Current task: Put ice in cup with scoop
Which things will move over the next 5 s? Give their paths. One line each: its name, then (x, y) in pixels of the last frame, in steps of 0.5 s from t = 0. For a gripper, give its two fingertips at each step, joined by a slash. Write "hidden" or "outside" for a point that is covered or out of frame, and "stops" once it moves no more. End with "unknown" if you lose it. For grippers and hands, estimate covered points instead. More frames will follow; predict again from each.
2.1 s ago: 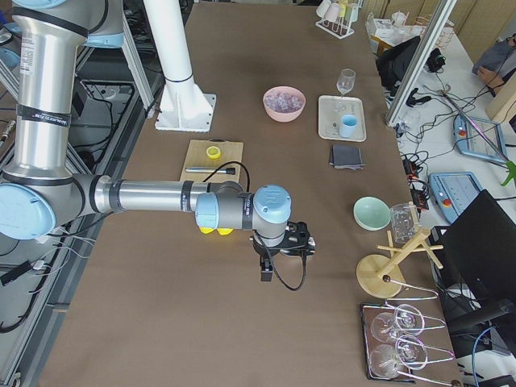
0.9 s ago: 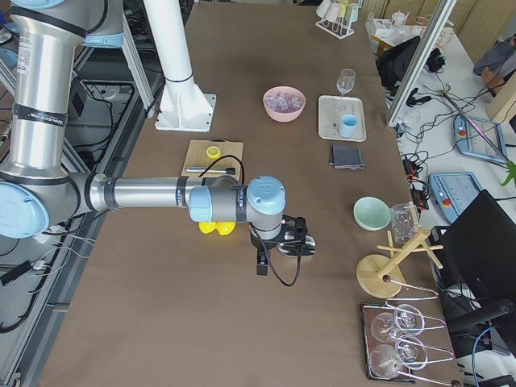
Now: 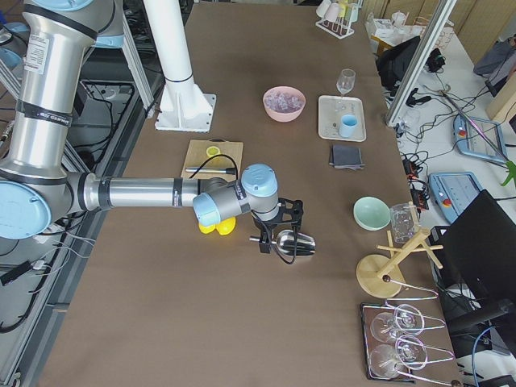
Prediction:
metal scoop: (289, 243) (289, 243) (289, 243) (289, 243) (289, 241) (289, 225) (289, 197) (289, 168) (289, 140) (286, 125) (282, 110)
robot's left gripper: outside/(295, 4) outside/(295, 4) outside/(295, 5) (298, 2)/(294, 8) (300, 26)/(291, 31) (295, 45)/(282, 48) (286, 66)/(270, 68) (285, 81)/(269, 83) (286, 90)/(270, 92) (288, 94)/(271, 96) (287, 97)/(271, 99)
robot's right gripper: (272, 223)/(268, 249) (271, 221)/(268, 244) (266, 230)/(263, 252) (264, 233)/(261, 252) (263, 239)/(263, 244) (262, 227)/(261, 232) (268, 196)/(270, 201) (273, 174)/(276, 179) (273, 150)/(277, 152) (276, 125)/(281, 126) (276, 116)/(281, 116)

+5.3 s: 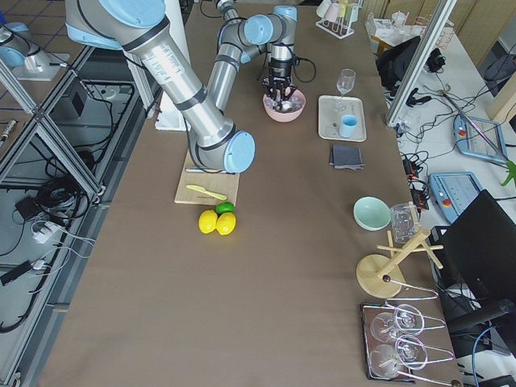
metal scoop: (281, 100) (279, 99) (279, 100) (279, 102) (279, 104) (278, 106) (278, 107) (278, 107) (279, 106) (285, 105) (292, 105)
robot's right gripper: (275, 109)/(280, 110) (273, 103)/(278, 104) (272, 100)/(276, 100) (275, 104)/(279, 105) (276, 108)/(280, 109) (274, 119)/(279, 119) (273, 126)/(278, 127) (271, 124)/(275, 125) (272, 125)/(276, 126) (273, 125)/(277, 126) (277, 123)/(281, 125)

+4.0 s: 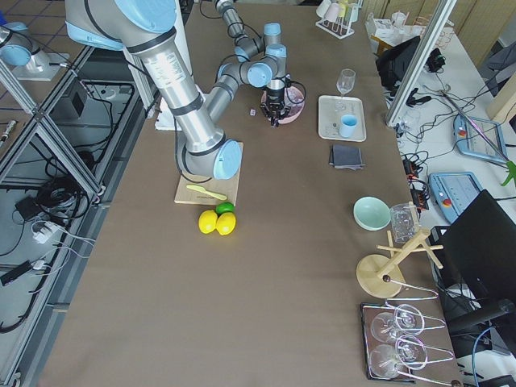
metal scoop: (279, 106) (285, 106) (292, 105) (304, 108) (325, 116) (333, 117) (334, 116) (336, 115) (338, 116) (337, 117) (335, 120)
robot's left gripper: (286, 96)/(269, 98) (286, 96)/(269, 98) (286, 96)/(269, 98) (285, 95)/(268, 97) (284, 92)/(267, 94) (282, 90)/(266, 91) (283, 85)/(267, 85) (282, 72)/(266, 73) (291, 53)/(276, 56) (300, 33)/(290, 36) outside
robot's right gripper: (272, 125)/(276, 126) (273, 125)/(277, 126) (276, 123)/(281, 125) (285, 124)/(289, 126) (304, 126)/(307, 129) (313, 121)/(316, 124) (315, 122)/(318, 125) (318, 117)/(322, 120) (322, 116)/(326, 118) stops

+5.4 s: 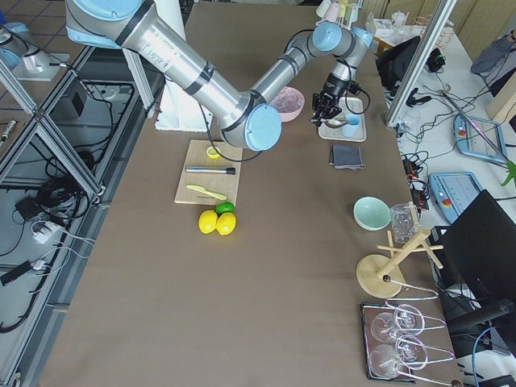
metal scoop: (333, 122) (319, 157) (305, 191) (292, 219) (289, 229) (288, 235) (287, 238) (284, 242) stops
robot's right gripper: (312, 125)/(316, 128) (293, 161)/(294, 164) (275, 196)/(276, 200) (262, 222)/(263, 227) (258, 231)/(258, 236) (258, 233)/(258, 238) (258, 237)/(258, 243) (262, 231)/(260, 253) (258, 234)/(256, 261) (248, 247)/(246, 275) (247, 249)/(246, 278)

